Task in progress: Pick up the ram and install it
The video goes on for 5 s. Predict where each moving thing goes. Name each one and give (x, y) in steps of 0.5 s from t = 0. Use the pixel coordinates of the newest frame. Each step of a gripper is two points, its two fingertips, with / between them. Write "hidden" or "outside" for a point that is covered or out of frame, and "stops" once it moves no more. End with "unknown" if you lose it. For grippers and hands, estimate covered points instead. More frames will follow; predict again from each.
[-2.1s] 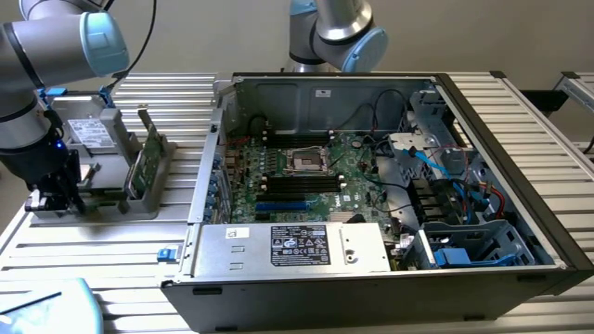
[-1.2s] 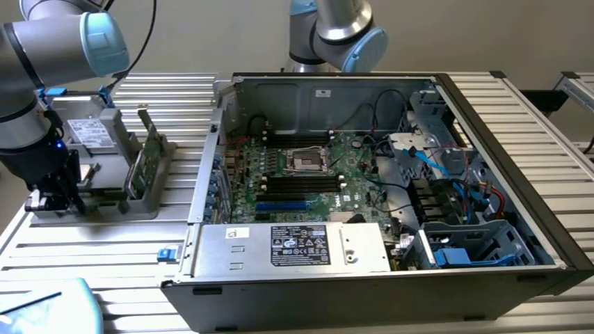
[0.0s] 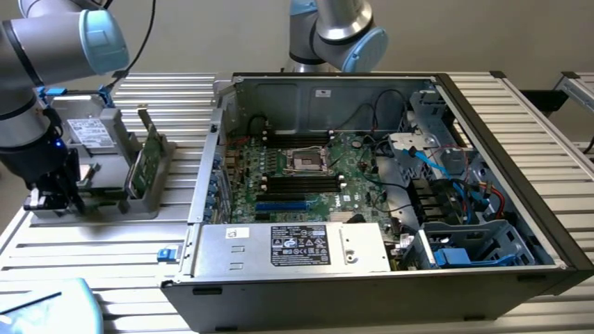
green RAM stick: (80, 212) (79, 210) (79, 208) (78, 207) (76, 205) (74, 203) (72, 199) (67, 194) (62, 187) (58, 179) (59, 170)
gripper: (75, 206)/(74, 209) (74, 205)/(73, 207) (73, 203)/(72, 206) (73, 202)/(72, 205) (71, 200)/(70, 203) (70, 198)/(69, 201) (68, 196)/(67, 199) (66, 194)/(65, 196) (61, 187)/(60, 189) (56, 178)/(55, 181) (59, 170)/(58, 172)

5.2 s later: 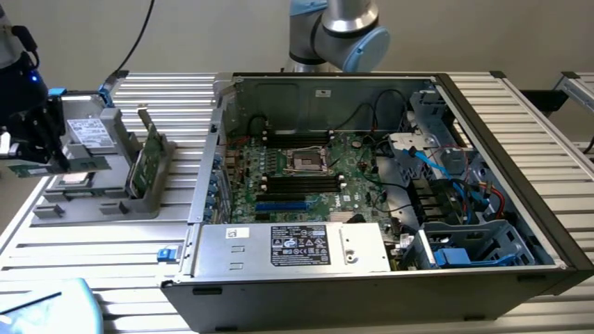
green RAM stick: (59, 167) (63, 158) (71, 152) (84, 148) (92, 142) (101, 137) (109, 132) (116, 128) (127, 124) (138, 121) (154, 118)
gripper: (60, 166)/(59, 169) (63, 157)/(61, 159) (72, 151)/(71, 153) (83, 145)/(82, 148) (93, 139)/(92, 142) (103, 135)/(101, 137) (110, 131)/(109, 133) (118, 127)/(117, 129) (128, 123)/(126, 126) (139, 119)/(138, 122) (155, 117)/(154, 119)

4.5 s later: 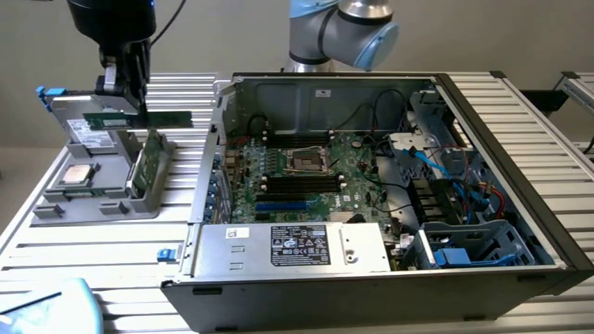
green RAM stick: (138, 121) (154, 118) (171, 116) (190, 115) (209, 115) (228, 114) (246, 114) (261, 116) (276, 118) (286, 122) (292, 126)
gripper: (139, 119)/(138, 122) (155, 117)/(154, 119) (171, 115)/(171, 118) (189, 114)/(189, 117) (209, 114)/(209, 116) (226, 113)/(226, 116) (243, 113)/(243, 116) (260, 114)/(260, 117) (276, 117)/(277, 120) (286, 121)/(286, 124) (291, 126)/(291, 128)

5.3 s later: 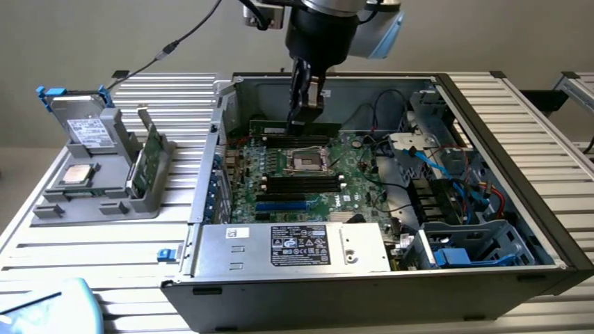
green RAM stick: (295, 129) (297, 132) (299, 133) (299, 132) (301, 132) (303, 131) (305, 132) (305, 136) (305, 139) (305, 143) (305, 147)
gripper: (293, 128)/(293, 131) (296, 132)/(296, 134) (297, 133)/(297, 135) (297, 132)/(297, 135) (298, 132)/(298, 134) (301, 131)/(301, 133) (303, 131)/(303, 133) (304, 134)/(304, 136) (303, 138)/(304, 141) (303, 143)/(303, 145) (303, 147)/(303, 149)

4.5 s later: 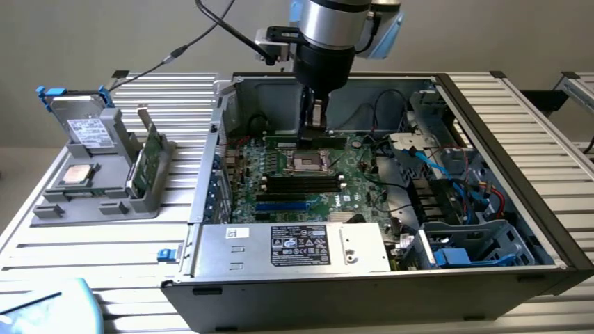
green RAM stick: (305, 143) (305, 147) (305, 151) (305, 155) (305, 159) (305, 162) (305, 166) (305, 169) (305, 173) stops
gripper: (303, 143)/(303, 145) (303, 147)/(303, 149) (303, 151)/(303, 153) (303, 155)/(303, 157) (303, 159)/(303, 161) (302, 162)/(303, 165) (302, 166)/(302, 168) (302, 170)/(302, 172) (302, 173)/(302, 175) stops

